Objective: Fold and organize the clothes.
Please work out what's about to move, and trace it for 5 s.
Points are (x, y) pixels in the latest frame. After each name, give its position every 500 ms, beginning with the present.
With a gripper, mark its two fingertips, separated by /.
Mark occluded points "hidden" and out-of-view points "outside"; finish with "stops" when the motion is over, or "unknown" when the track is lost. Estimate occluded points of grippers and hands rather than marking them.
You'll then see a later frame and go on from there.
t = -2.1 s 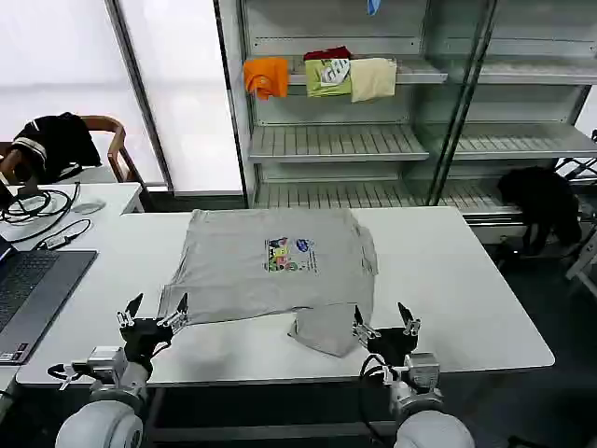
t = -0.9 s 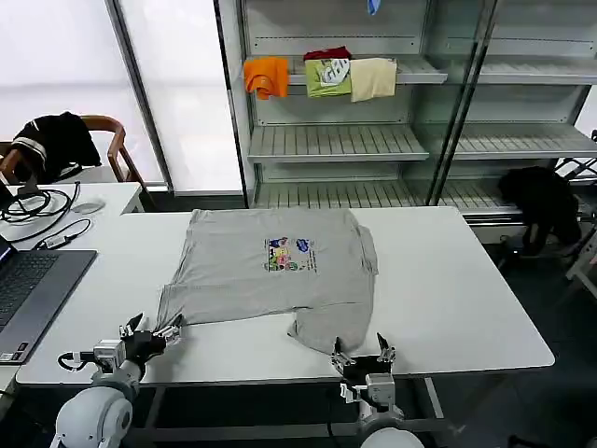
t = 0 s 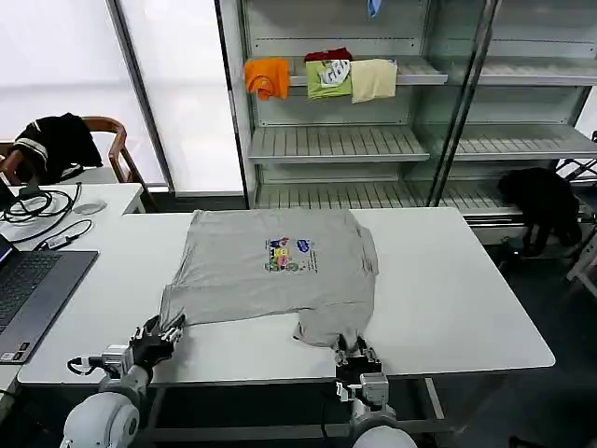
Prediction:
gray printed T-shirt: (278, 268) (278, 268) (278, 265) (278, 258) (278, 252) (278, 248) stops
robot's left gripper: (172, 319)/(173, 319) (175, 318)/(176, 318) (174, 300)/(174, 300) (175, 281)/(176, 281) (178, 258)/(179, 258) (181, 251)/(182, 251) (182, 251)/(189, 250) (170, 251)/(198, 248) (170, 255)/(199, 252) (170, 261)/(199, 258) (165, 263)/(196, 261)
robot's right gripper: (350, 337)/(350, 337) (352, 335)/(352, 335) (364, 301)/(364, 301) (366, 265)/(366, 265) (354, 236)/(354, 236) (346, 222)/(346, 222) (340, 223)/(341, 223) (323, 216)/(350, 217) (335, 210)/(361, 215) (334, 218)/(361, 222) (337, 237)/(366, 241)

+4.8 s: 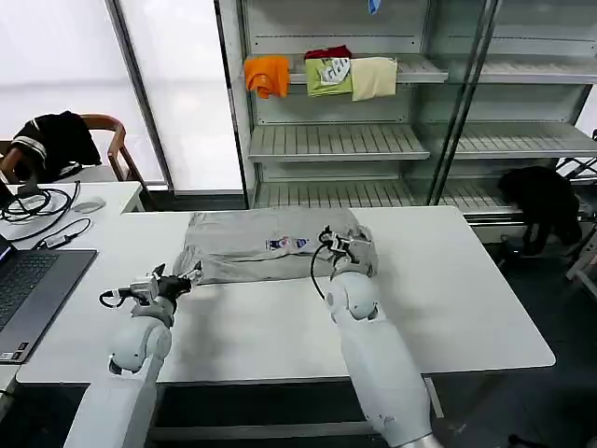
gray printed T-shirt: (278, 245) (278, 245) (278, 245) (278, 245) (278, 245) (280, 247) (282, 250) (286, 258) (292, 273) (298, 286) (298, 291)
robot's left gripper: (168, 262)/(198, 259) (163, 264)/(194, 261) (163, 267)/(193, 264) (158, 273)/(187, 270) (178, 277)/(178, 277) (181, 279)/(182, 279) (180, 276)/(180, 276) (180, 279)/(180, 279) (184, 298)/(184, 298) (187, 319)/(187, 319) (184, 331)/(184, 331)
robot's right gripper: (330, 228)/(358, 232) (360, 247)/(389, 249) (367, 254)/(396, 254) (362, 258)/(391, 257) (374, 264)/(374, 264) (373, 269)/(373, 269) (377, 264)/(377, 264) (384, 268)/(384, 268) (395, 293)/(395, 293) (401, 315)/(401, 315) (405, 321)/(405, 321)

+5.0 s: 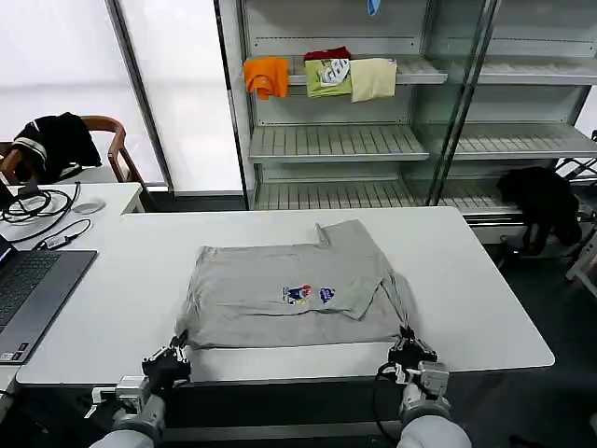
robot's left gripper: (184, 331)/(184, 331) (166, 332)/(201, 331) (159, 329)/(196, 328) (144, 299)/(182, 299) (161, 249)/(196, 253) (185, 220)/(214, 224) (190, 232)/(217, 236) (194, 240)/(220, 243) (190, 246)/(216, 249) (205, 253)/(206, 253) (209, 252)/(210, 252)
robot's right gripper: (405, 321)/(405, 321) (390, 325)/(426, 328) (397, 320)/(434, 323) (417, 278)/(454, 281) (399, 211)/(433, 210) (372, 187)/(401, 184) (352, 202)/(378, 199) (348, 219)/(372, 216) (347, 228)/(371, 224) (359, 236)/(359, 236) (362, 237)/(362, 237)

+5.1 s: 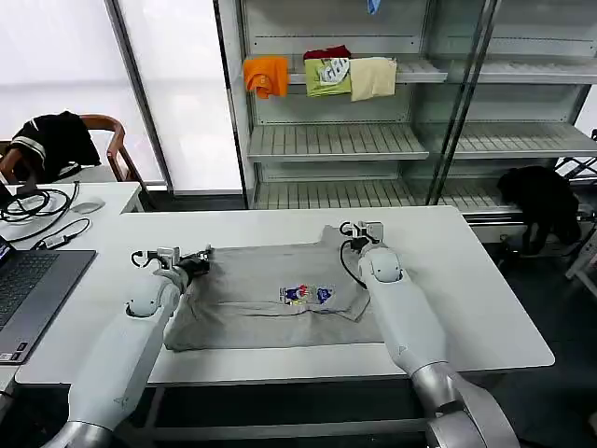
gray printed T-shirt: (295, 292) (295, 290) (296, 288) (296, 298) (296, 305) (297, 310) stops
robot's left gripper: (209, 250)/(209, 250) (204, 238)/(204, 238) (200, 244)/(201, 244) (205, 264)/(206, 264) (208, 272)/(209, 272) (210, 287)/(211, 287) (210, 293)/(210, 293) (193, 283)/(223, 290) (185, 281)/(216, 286) (187, 289)/(217, 290) (195, 297)/(209, 297)
robot's right gripper: (361, 235)/(361, 235) (362, 213)/(362, 213) (372, 208)/(372, 208) (381, 226)/(381, 226) (389, 243)/(389, 243) (396, 271)/(396, 271) (400, 295)/(400, 295) (383, 305)/(416, 303) (399, 277)/(435, 276) (410, 267)/(448, 267) (412, 265)/(450, 265)

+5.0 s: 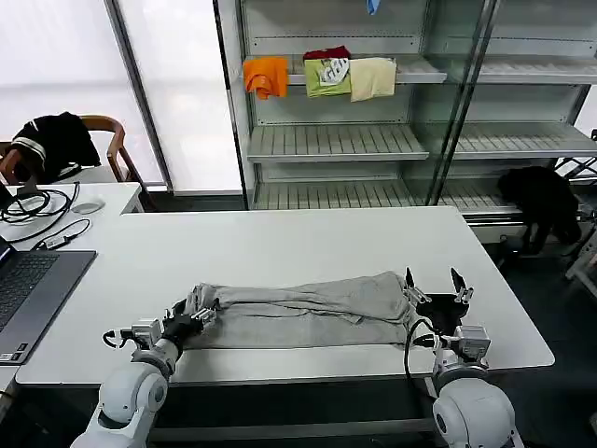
gray printed T-shirt: (298, 315) (298, 315) (280, 311) (213, 301) (166, 294) (198, 298) (210, 299) (214, 299) (217, 300) (221, 300) (223, 301)
robot's left gripper: (195, 297)/(209, 297) (202, 301)/(202, 301) (190, 296)/(190, 296) (110, 264)/(110, 264) (76, 243)/(77, 243) (169, 259)/(169, 259) (219, 267)/(219, 267) (246, 267)/(246, 268) (255, 271)/(278, 279) (268, 281)/(297, 289) (235, 245)/(265, 244)
robot's right gripper: (412, 265)/(450, 265) (415, 261)/(453, 262) (415, 259)/(453, 259) (414, 256)/(452, 257) (418, 261)/(456, 262) (424, 270)/(462, 273) (422, 280)/(459, 284) (417, 284)/(454, 288) (416, 290)/(452, 295) (416, 290)/(452, 294) (409, 282)/(445, 285)

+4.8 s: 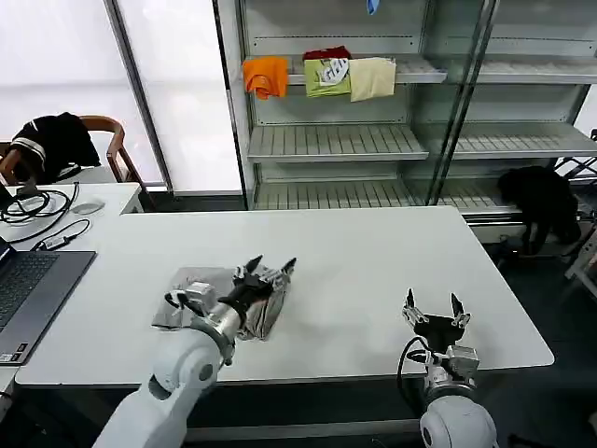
gray printed T-shirt: (223, 301) (223, 301) (223, 301) (223, 301) (223, 301) (213, 300) (152, 292) (92, 284) (111, 282) (168, 283) (225, 284)
robot's left gripper: (267, 259)/(296, 262) (190, 251)/(220, 247) (167, 277)/(196, 272) (164, 285)/(192, 281) (181, 290)/(182, 290) (181, 290)/(181, 290) (130, 279)/(130, 279) (31, 248)/(31, 248) (113, 246)/(113, 246) (238, 260)/(240, 260) (264, 254)/(293, 259)
robot's right gripper: (413, 286)/(450, 289) (403, 280)/(438, 282) (400, 281)/(434, 283) (397, 284)/(432, 285) (395, 284)/(430, 285) (399, 279)/(434, 281) (397, 279)/(431, 280) (396, 280)/(430, 282) (404, 288)/(438, 290) (404, 293)/(438, 296) (391, 292)/(424, 293)

